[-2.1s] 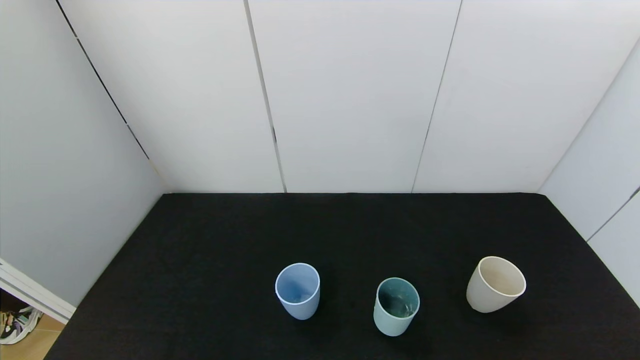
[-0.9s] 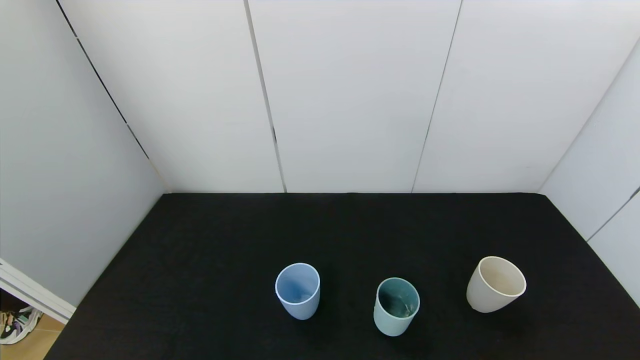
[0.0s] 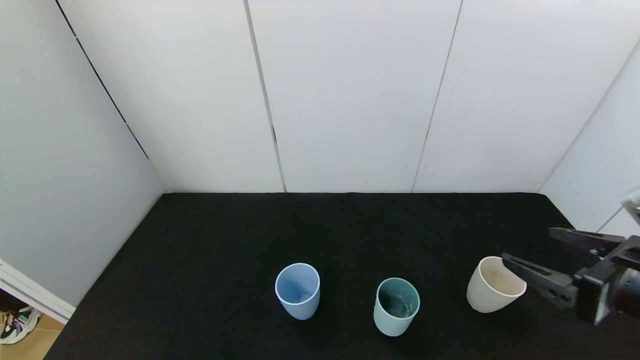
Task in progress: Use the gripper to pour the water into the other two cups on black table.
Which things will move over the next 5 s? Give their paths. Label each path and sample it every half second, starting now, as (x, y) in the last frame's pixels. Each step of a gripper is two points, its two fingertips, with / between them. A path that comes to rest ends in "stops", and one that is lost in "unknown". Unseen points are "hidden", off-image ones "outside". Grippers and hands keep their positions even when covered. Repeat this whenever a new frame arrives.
teal cup: (396, 306) (396, 306) (396, 306) (396, 306) (396, 306) (396, 306) (396, 306) (396, 306) (397, 301) (403, 283) (444, 236)
robot's right gripper: (508, 259)/(552, 233) (423, 275)/(463, 247) (394, 288)/(431, 261) (379, 299)/(415, 271) (376, 305)/(411, 276) (374, 311)/(409, 283) (373, 315)/(408, 288) (374, 320)/(408, 293) (378, 313)/(404, 292) (382, 295)/(407, 277) (417, 243)/(445, 230)

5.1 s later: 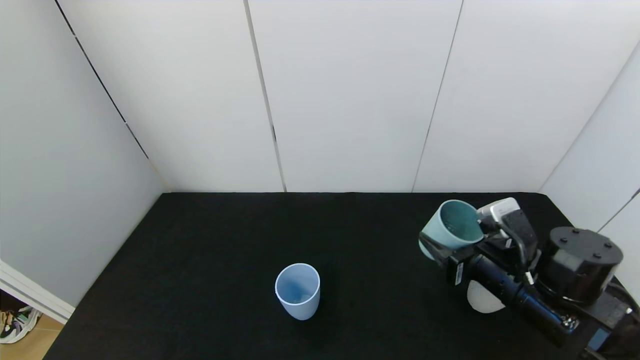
teal cup: (450, 230) (535, 181) (571, 181) (572, 206) (567, 234) (566, 249) (561, 243) (553, 238) (550, 235) (547, 237) (526, 222)
robot's right gripper: (425, 236)/(454, 224) (502, 184)/(536, 177) (545, 181)/(587, 167) (548, 217)/(586, 193) (549, 252)/(580, 224) (558, 260)/(583, 228) (556, 254)/(573, 222) (553, 247)/(564, 214) (553, 246)/(561, 213) (552, 247)/(559, 214) (537, 246)/(550, 213)

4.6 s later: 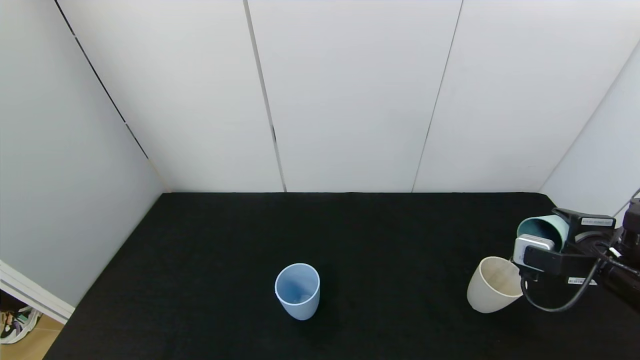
teal cup: (546, 237) (521, 219) (489, 200) (412, 190) (350, 204) (339, 216) (329, 228) (322, 234) (320, 224) stops
robot's right gripper: (549, 247)/(556, 214) (531, 245)/(548, 213) (481, 213)/(509, 186) (396, 206)/(421, 178) (350, 216)/(366, 185) (334, 240)/(341, 209) (329, 251)/(329, 219) (328, 246)/(322, 215) (327, 229)/(315, 200) stops

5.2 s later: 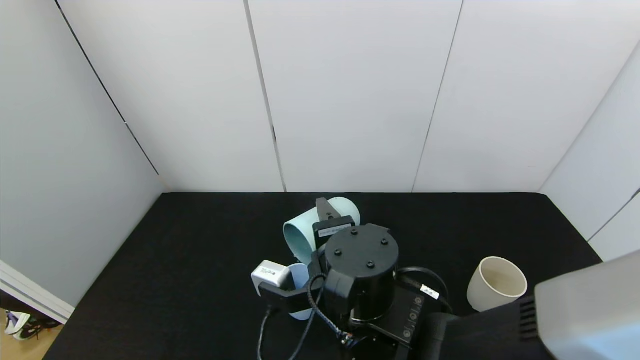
teal cup: (321, 228) (364, 214) (391, 235) (387, 263) (395, 272) (397, 279) (396, 286) (397, 288) (397, 291) stops
robot's right gripper: (325, 235)/(321, 203) (360, 221)/(375, 184) (381, 241)/(417, 219) (361, 270)/(396, 261) (373, 276)/(406, 269) (375, 282)/(407, 275) (376, 288)/(407, 280) (376, 288)/(407, 281) (376, 290)/(407, 283) (373, 290)/(410, 281) (373, 280)/(416, 270)

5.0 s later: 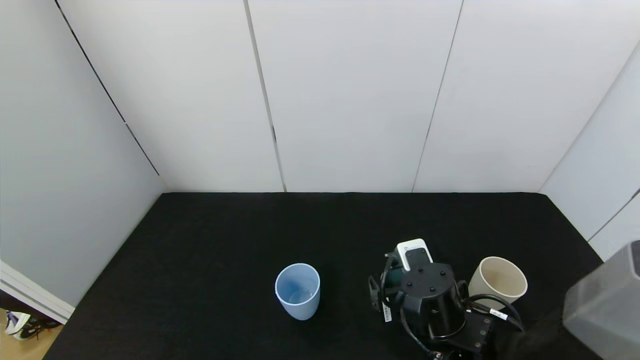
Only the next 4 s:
robot's right gripper: (373, 280)/(416, 270) (393, 245)/(445, 233) (454, 215)/(521, 200) (553, 261)/(638, 252) outside outside outside outside outside

